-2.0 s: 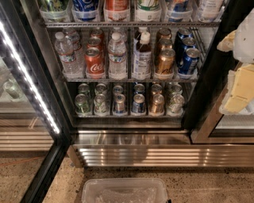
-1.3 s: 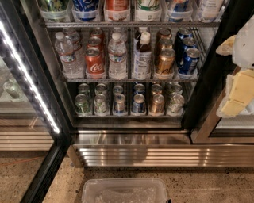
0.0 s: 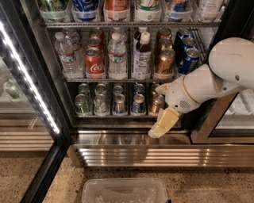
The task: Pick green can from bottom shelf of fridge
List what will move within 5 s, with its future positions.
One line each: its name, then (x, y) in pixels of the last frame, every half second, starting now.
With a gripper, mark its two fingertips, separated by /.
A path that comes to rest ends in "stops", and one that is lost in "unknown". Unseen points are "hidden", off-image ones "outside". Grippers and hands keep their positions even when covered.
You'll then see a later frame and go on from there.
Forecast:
robot gripper with yellow fingers: (156, 90)/(150, 135) (148, 96)/(139, 139) (132, 105)/(120, 143) (125, 106)/(113, 142) (125, 107)/(112, 144) (113, 113)/(97, 147) (100, 120)/(85, 149) (100, 120)/(85, 150) (96, 118)/(82, 149) (93, 111)/(79, 140) (93, 105)/(80, 134)

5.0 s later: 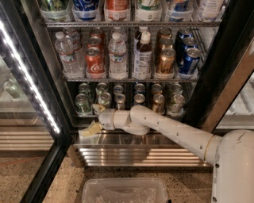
robot gripper with yellow fingers: (93, 105)/(80, 134) (90, 108)/(78, 129) (84, 111)/(77, 124) (87, 108)/(79, 122) (89, 106)/(81, 121) (90, 104)/(82, 120) (89, 105)/(81, 120) (88, 104)/(80, 119) (89, 103)/(81, 118) (86, 98)/(76, 113) (82, 96)/(72, 111)

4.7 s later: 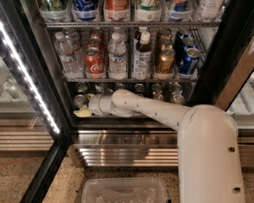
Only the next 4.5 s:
green can: (82, 104) (78, 104) (77, 103) (76, 103) (75, 102) (77, 100) (79, 97) (82, 96) (88, 97) (94, 98)
white and green can: (107, 99) (104, 102) (103, 103) stops
green can: (83, 92) (84, 91) (84, 91) (84, 91) (84, 91) hidden hidden hidden hidden (82, 104)
robot gripper with yellow fingers: (85, 96)/(74, 112) (81, 95)/(71, 110) (80, 95)/(70, 109) (79, 95)/(70, 108) (78, 94)/(69, 108) (79, 91)/(70, 105) (81, 88)/(72, 102) (84, 86)/(74, 101) (90, 88)/(79, 103) (96, 89)/(85, 104)

